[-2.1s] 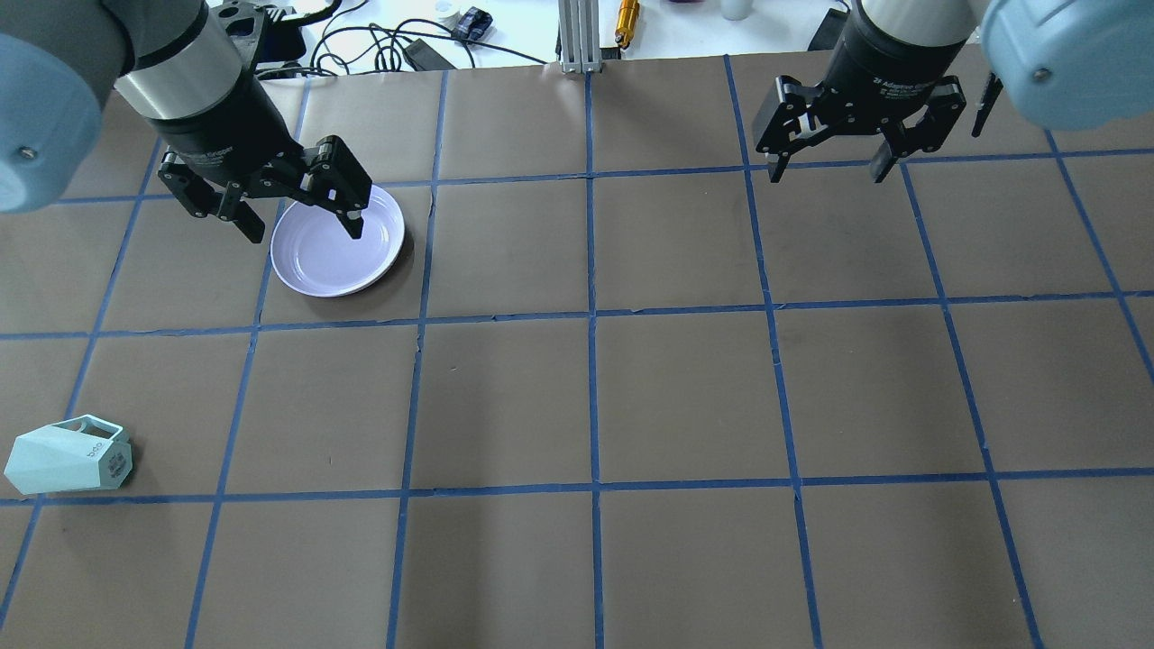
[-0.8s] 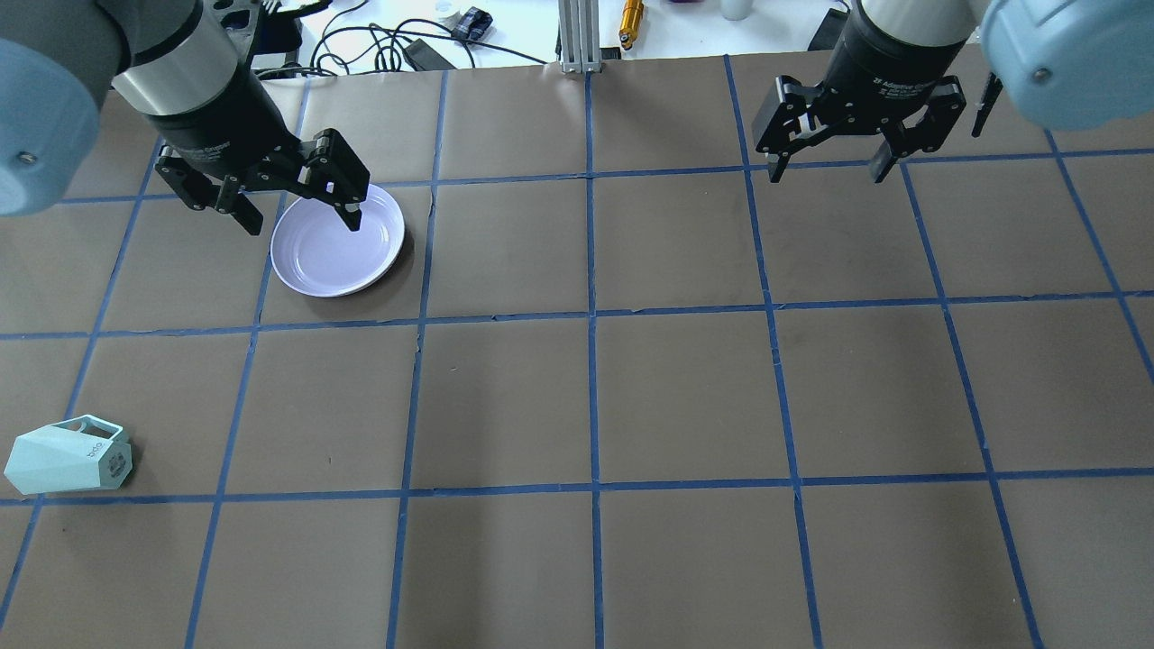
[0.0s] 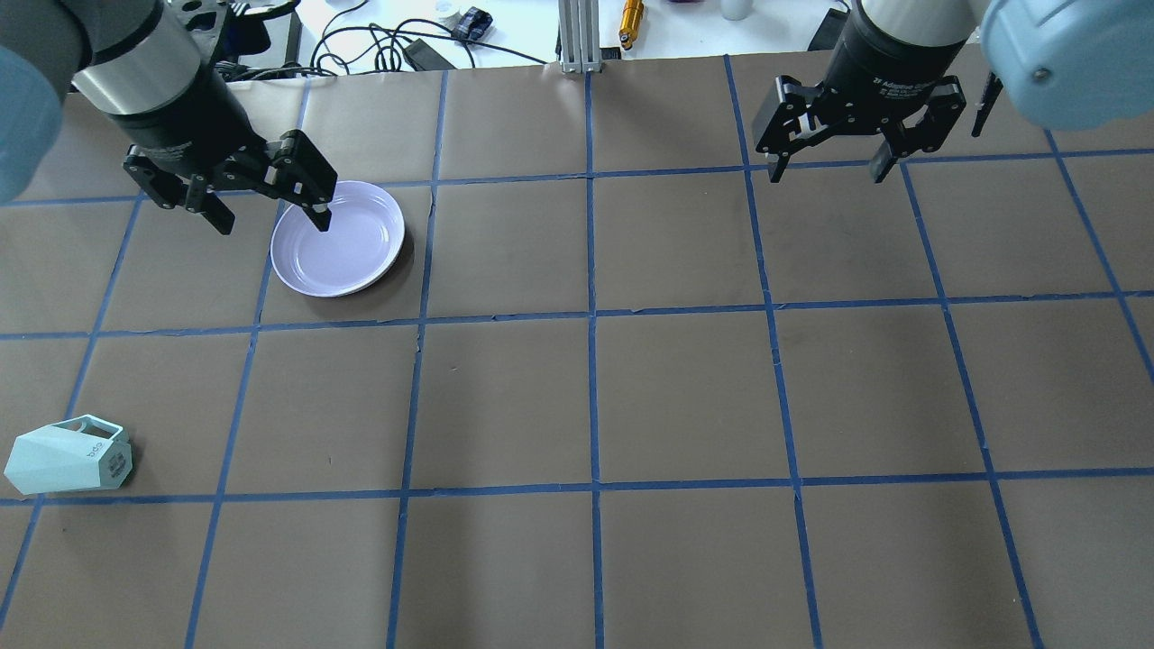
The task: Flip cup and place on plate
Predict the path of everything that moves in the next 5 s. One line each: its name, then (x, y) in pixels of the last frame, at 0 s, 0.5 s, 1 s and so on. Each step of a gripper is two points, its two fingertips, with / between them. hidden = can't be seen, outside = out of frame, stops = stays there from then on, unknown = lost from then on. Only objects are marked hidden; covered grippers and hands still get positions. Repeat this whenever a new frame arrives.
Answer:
robot's left gripper: (233, 228)/(321, 225) (117, 236)/(200, 238) outside/(70, 292) outside/(13, 365) outside outside/(5, 428) (8, 455)/(27, 442) (44, 470)/(49, 454) (54, 468)/(54, 456) (65, 460)/(64, 456) (59, 448)/(59, 448)

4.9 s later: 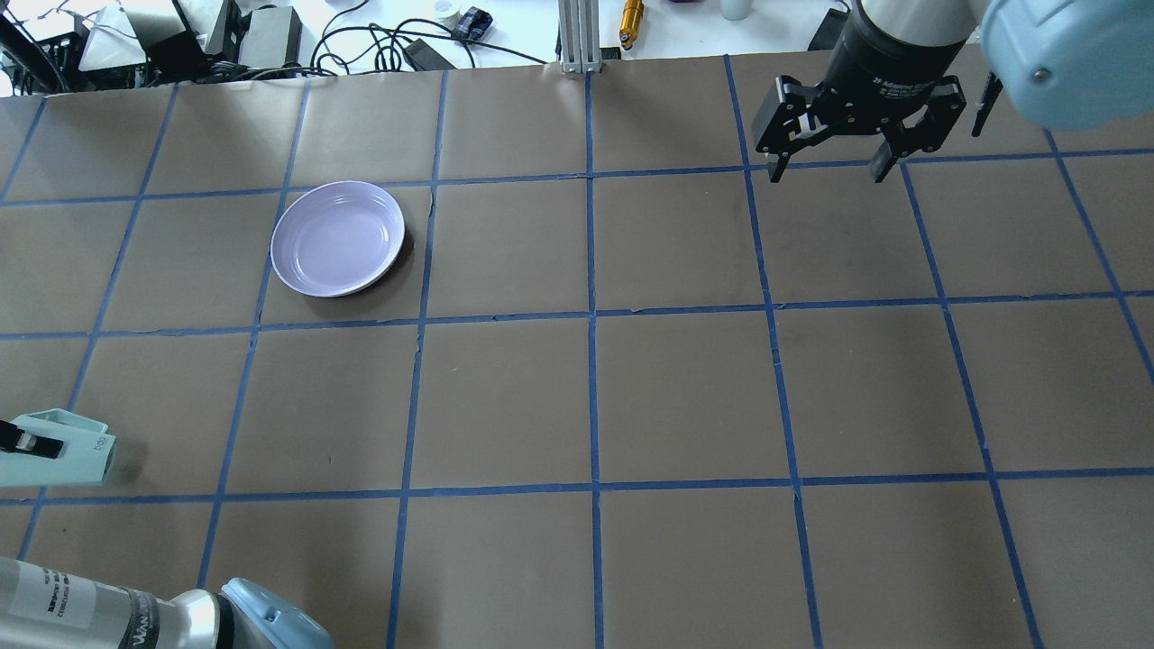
mint green faceted cup: (50, 451) (56, 415) (70, 370) (96, 320) (158, 266) (216, 225) (267, 221) (308, 223) (318, 230) stops
robot's left gripper: (59, 450)/(59, 449) (54, 433)/(54, 432) (62, 393)/(63, 393) (117, 327)/(119, 327) (190, 267)/(192, 268) (249, 236)/(251, 237) (295, 233)/(297, 234) (335, 235)/(337, 236) (345, 239)/(347, 240) (341, 243)/(346, 245) (306, 212)/(352, 236)

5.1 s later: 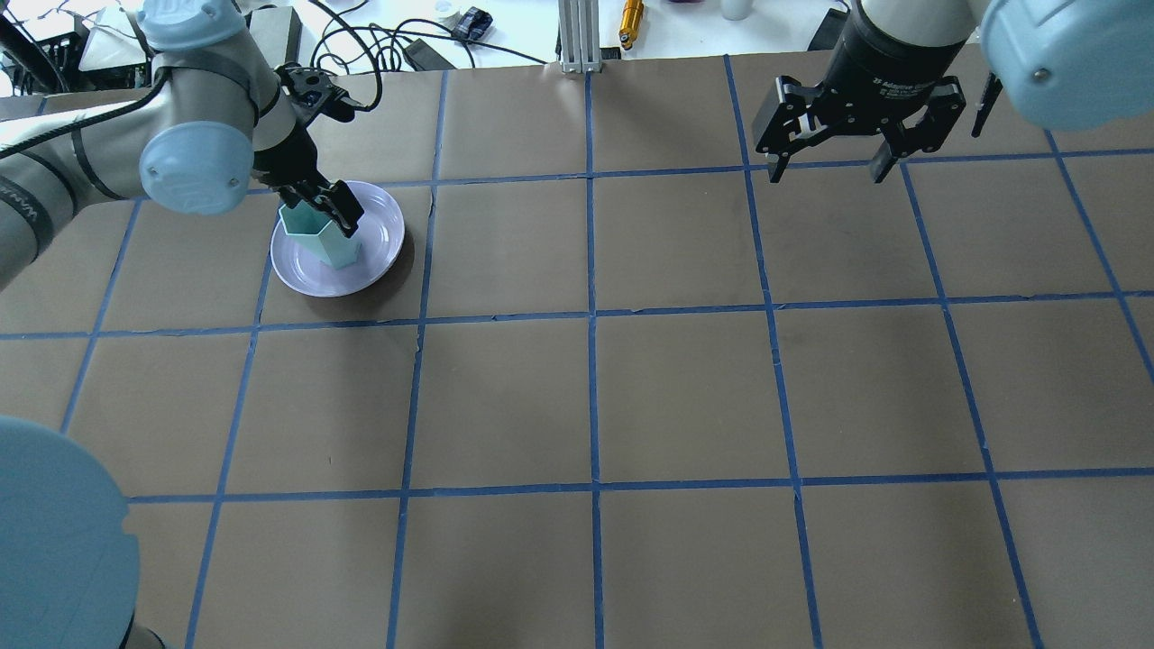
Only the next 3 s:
robot's left gripper: (300, 208)/(350, 234) (267, 208)/(334, 226) (259, 233)/(341, 236) (265, 263)/(359, 253) (269, 261)/(366, 250) (270, 251)/(366, 240) (271, 250)/(366, 239)

